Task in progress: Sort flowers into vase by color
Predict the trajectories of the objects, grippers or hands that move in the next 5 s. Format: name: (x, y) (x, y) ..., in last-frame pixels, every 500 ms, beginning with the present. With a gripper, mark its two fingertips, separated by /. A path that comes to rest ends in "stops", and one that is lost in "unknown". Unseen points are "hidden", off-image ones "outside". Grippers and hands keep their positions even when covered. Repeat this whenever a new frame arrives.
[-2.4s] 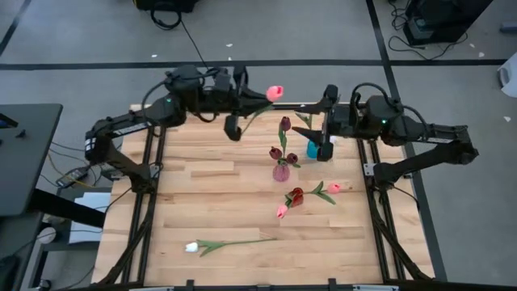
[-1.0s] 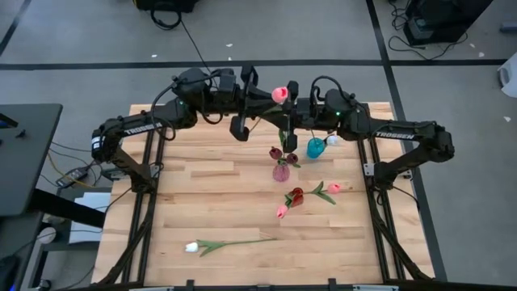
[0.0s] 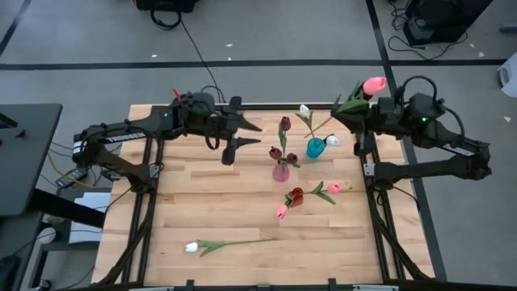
pink tulip: (352, 102) (342, 145) (325, 163) (314, 166) (306, 168) (306, 172) (304, 167) (308, 162) stops
white tulip: (220, 245) (220, 245) (220, 245) (220, 245) (220, 245) (220, 245) (220, 245) (220, 245) (220, 245) (220, 244) (222, 202)
robot's left gripper: (262, 130)/(261, 140) (247, 145)/(247, 153) (239, 154)/(240, 161) (237, 156)/(237, 163) (237, 156)/(237, 162) (237, 162)/(237, 168) (231, 196)/(230, 203) (231, 226)/(230, 234) (222, 238)/(222, 245) (221, 240)/(221, 244) (216, 202)/(216, 202)
robot's right gripper: (331, 113)/(331, 112) (328, 158)/(327, 157) (314, 174)/(313, 173) (299, 178)/(298, 177) (298, 177)/(298, 176) (302, 182)/(301, 174) (317, 170)/(315, 158) (325, 151)/(324, 138) (324, 146)/(324, 133) (324, 144)/(324, 131) (319, 147)/(319, 133)

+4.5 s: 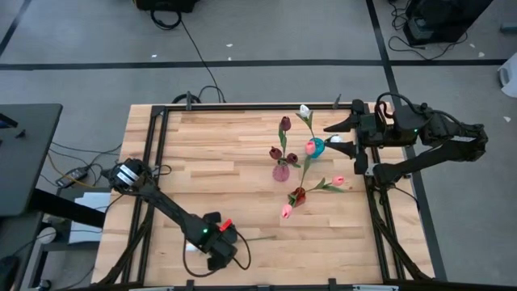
white tulip: (220, 244) (222, 202) (232, 143) (265, 123) (270, 126) (274, 130) (280, 133) (315, 113) (340, 96) (334, 103) (332, 108)
robot's left gripper: (221, 240)/(221, 244) (216, 202)/(216, 202) (247, 154)/(247, 154) (264, 126)/(264, 126) (274, 129)/(275, 130) (275, 131)/(276, 132) (274, 126)/(275, 132) (261, 119)/(263, 131) (242, 130)/(244, 141) (233, 142)/(235, 152) (230, 148)/(233, 158)
robot's right gripper: (324, 144)/(324, 131) (319, 147)/(319, 133) (302, 144)/(304, 131) (293, 136)/(295, 127) (278, 126)/(278, 121) (278, 123)/(278, 120) (278, 119)/(278, 119) (311, 114)/(311, 114) (335, 99)/(335, 98) (331, 110)/(331, 110) (326, 114)/(326, 114)

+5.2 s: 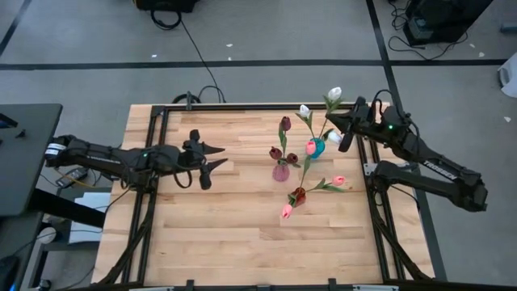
white tulip: (330, 108) (326, 116) (327, 127) (332, 129) stops
robot's left gripper: (226, 149)/(228, 159) (223, 154)/(225, 162) (221, 158)/(224, 166) (223, 158)/(225, 166) (222, 158)/(224, 167) (216, 156)/(218, 164) (211, 157)/(214, 165) (209, 158)/(212, 166) (206, 160)/(210, 169) (205, 170)/(208, 179) (208, 203)/(204, 212)
robot's right gripper: (325, 115)/(325, 115) (323, 123)/(323, 123) (321, 132)/(322, 128) (325, 138)/(328, 130) (339, 140)/(342, 132) (364, 138)/(366, 129) (349, 144)/(347, 136) (341, 161)/(337, 151) (327, 158)/(325, 150) (324, 166)/(322, 157) (324, 167)/(322, 158)

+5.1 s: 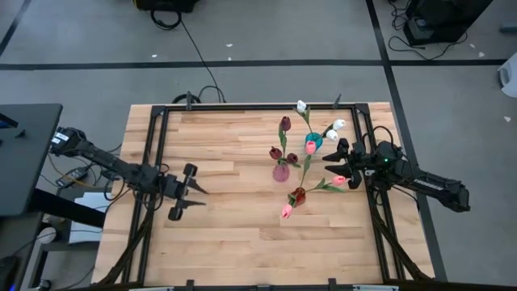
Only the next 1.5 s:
robot's left gripper: (209, 196)/(206, 206) (210, 190)/(208, 200) (206, 190)/(203, 200) (202, 186)/(200, 196)

